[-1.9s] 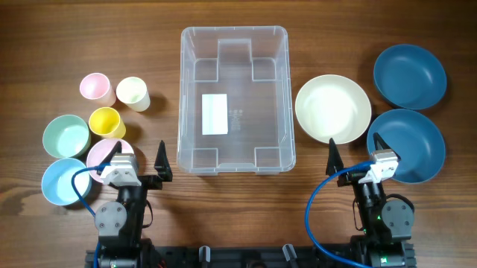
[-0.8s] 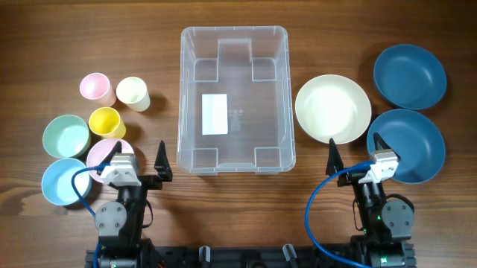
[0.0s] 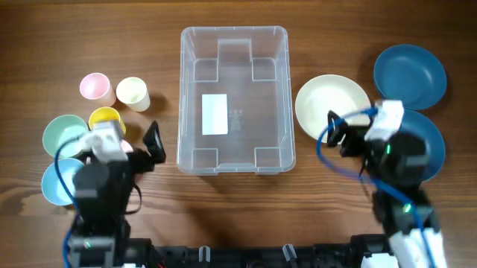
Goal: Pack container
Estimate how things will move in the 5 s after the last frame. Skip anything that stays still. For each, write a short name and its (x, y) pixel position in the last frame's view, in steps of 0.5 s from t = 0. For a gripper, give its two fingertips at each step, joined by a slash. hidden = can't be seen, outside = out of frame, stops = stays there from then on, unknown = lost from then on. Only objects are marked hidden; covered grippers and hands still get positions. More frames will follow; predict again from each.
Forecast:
large cream bowl: (333, 109) (333, 109) (333, 109) (331, 109) (329, 105) (328, 98) (329, 70) (312, 44) (262, 73) (232, 90) (232, 90)
robot's left gripper: (114, 128)/(154, 124) (109, 113)/(151, 104) stops
robot's right gripper: (332, 115)/(369, 115) (327, 103)/(364, 105) (356, 89)/(393, 97) (348, 101)/(375, 105) (358, 102)/(365, 103) (360, 103)/(361, 103) (376, 77)/(376, 77) (297, 39)/(297, 39) (261, 60)/(263, 60) (315, 29)/(341, 30) (366, 73)/(391, 79)

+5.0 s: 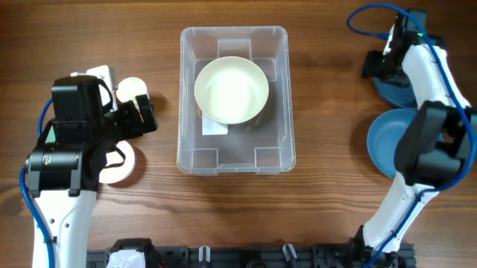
large dark blue bowl: (410, 77) (411, 87) (357, 37) (273, 33) (231, 72) (230, 89) stops
large dark blue bowl: (406, 146) (404, 159) (403, 161) (403, 161) (403, 161) (403, 161) (403, 161) (403, 161) (398, 159) (398, 128) (305, 54)
robot's left gripper: (109, 114)/(151, 105) (109, 114)/(151, 105) (109, 114)/(151, 105) (93, 124)/(132, 107) (63, 126)/(102, 102) stops
robot's right gripper: (366, 73)/(391, 79) (375, 82)/(376, 82) (349, 45)/(349, 45) (250, 83)/(250, 83) (232, 103)/(232, 102) (256, 68)/(280, 46) (385, 96)/(411, 126) (366, 120)/(381, 141) (373, 131)/(374, 132) (374, 109)/(375, 110) (290, 57)/(290, 57)

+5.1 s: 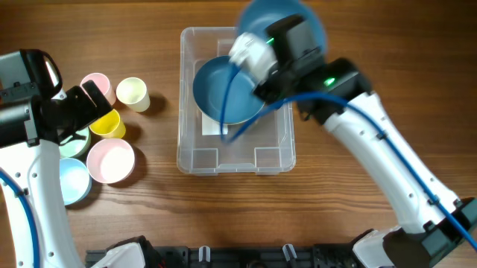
large dark blue bowl: (282, 37) (231, 70) (230, 88) stops
cream cup: (133, 94) (133, 94) (133, 94) (133, 94) (134, 92) (137, 86) (204, 99) (261, 129) (261, 138) (261, 141) (264, 146)
robot's left gripper: (64, 126)/(102, 102) (64, 128)/(103, 103) (65, 129)/(103, 104) (109, 90)/(145, 77) (132, 98)/(159, 92) (149, 92)/(149, 92) (202, 70)/(202, 70) (283, 138)/(283, 138) (279, 131)/(279, 131) (272, 141)/(272, 141) (258, 128)/(280, 125)
robot's right gripper: (260, 72)/(260, 72) (225, 106)/(225, 105) (236, 79)/(252, 55) (371, 65)/(408, 81) (362, 77)/(397, 93) stops

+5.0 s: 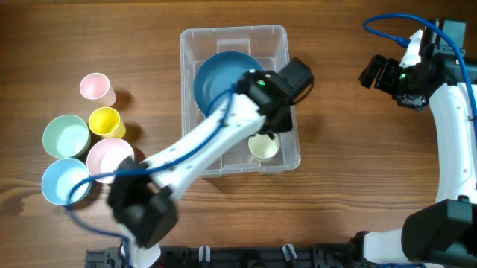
large dark blue bowl: (231, 88) (231, 88) (231, 87) (232, 82) (233, 77) stops
yellow cup: (107, 124) (107, 124) (107, 124) (107, 124) (107, 124) (107, 124) (132, 107) hidden (262, 132) (265, 137) (265, 137)
robot's left gripper: (258, 128)/(280, 125) (218, 137)/(218, 137) (230, 123)/(233, 123) (194, 100)/(212, 99) (106, 130)/(121, 118) (111, 126)/(126, 114) (143, 114)/(143, 114) (256, 107)/(256, 107) (270, 128)/(281, 129) (118, 77)/(131, 68) (113, 87)/(126, 79)

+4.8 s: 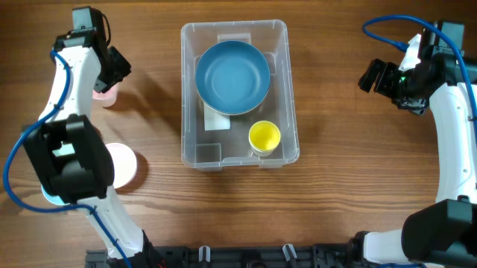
pink cup: (103, 90) (108, 90) (178, 109) (265, 133) stops
small pink bowl: (113, 166) (113, 166) (113, 166) (113, 166) (113, 166) (115, 165) (131, 138) (188, 128) (219, 136) stops
small mint green bowl: (66, 136) (66, 136) (66, 136) (66, 136) (66, 136) (66, 136) (66, 136) (66, 136) (66, 136) (66, 136) (75, 131)
robot's left gripper: (110, 83)/(122, 74) (118, 85)/(118, 85) (244, 100)/(244, 100) (275, 131)/(285, 131) (95, 110)/(124, 89) (121, 160)/(143, 141) (135, 152)/(135, 152) (242, 117)/(242, 117) (230, 126)/(237, 125) (87, 94)/(111, 72) (87, 133)/(104, 117)

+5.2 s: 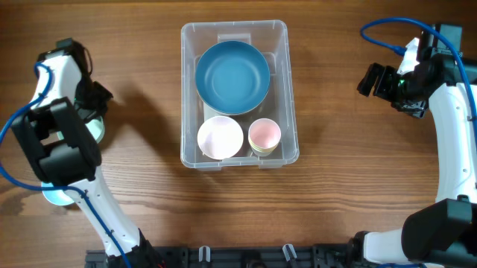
small mint green bowl: (81, 128) (145, 81) (219, 138) (220, 136) (220, 136) (220, 136) (220, 136) (220, 136) (220, 136) hidden hidden
small light blue bowl: (66, 182) (66, 182) (66, 182) (66, 182) (66, 182) (70, 179) (83, 172) hidden (218, 135) stops
robot's left gripper: (101, 119)/(102, 119) (167, 67)/(167, 67) (240, 135)/(240, 135) (167, 101)/(188, 94) (70, 176)/(83, 152) (87, 167)/(89, 162) (153, 98)/(153, 98) (237, 125)/(237, 125) (193, 98)/(221, 91) (127, 76)/(163, 60) (138, 86)/(176, 87)
robot's right gripper: (360, 87)/(395, 102) (360, 87)/(395, 102) (360, 89)/(395, 104) (360, 89)/(395, 104) (360, 89)/(395, 104) (360, 89)/(395, 104) (360, 89)/(395, 104) (360, 89)/(395, 104) (360, 89)/(395, 103) (334, 55)/(372, 61) (358, 53)/(402, 60)

